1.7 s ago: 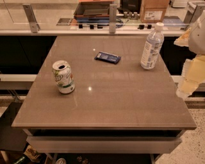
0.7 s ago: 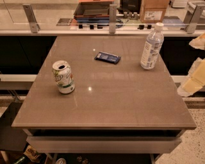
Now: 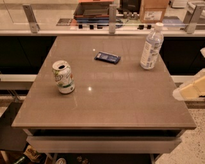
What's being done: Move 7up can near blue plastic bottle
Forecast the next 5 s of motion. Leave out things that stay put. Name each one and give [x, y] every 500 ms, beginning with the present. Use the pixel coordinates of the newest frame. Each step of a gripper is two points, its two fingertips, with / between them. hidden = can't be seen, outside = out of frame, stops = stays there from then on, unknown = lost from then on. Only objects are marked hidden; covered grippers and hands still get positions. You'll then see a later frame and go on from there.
robot gripper: [174, 94]/[201, 51] [160, 104]/[192, 64] [151, 110]/[184, 71] [146, 113]/[176, 76] [138, 118]/[162, 77] [122, 125]/[142, 78] [92, 135]/[114, 80] [86, 133]/[111, 80] [71, 125]/[103, 79] [55, 119]/[93, 78] [43, 114]/[84, 74]

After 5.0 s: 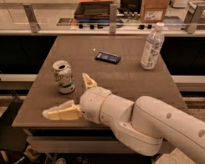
white and green 7up can: [64, 77] [64, 77] [64, 77] [64, 77] [64, 77] [64, 77] [63, 77] [62, 77] [62, 80] [61, 80] [74, 75]
robot gripper: [43, 114]/[84, 74] [44, 111]/[83, 74] [46, 106]/[84, 71] [48, 99]/[86, 68] [48, 94]/[85, 65] [48, 88]/[82, 63] [48, 83]/[73, 65] [49, 81]/[67, 67] [50, 84]/[67, 70] [49, 85]/[66, 69] [63, 81]/[80, 65]

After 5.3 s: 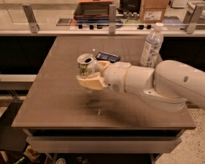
white and green 7up can: [88, 72] [107, 72] [125, 72] [140, 78] [154, 82] [160, 80] [163, 77] [164, 71] [164, 65] [162, 64] [160, 63]
robot gripper: [77, 78]/[95, 62] [95, 78]/[114, 62] [113, 77]/[133, 62] [127, 82]/[148, 68] [139, 85]/[161, 72] [145, 82]/[168, 72] [148, 78]/[172, 69] [149, 72]/[172, 65] [150, 66]/[172, 59] [149, 64]/[170, 59] [148, 62]/[167, 58]

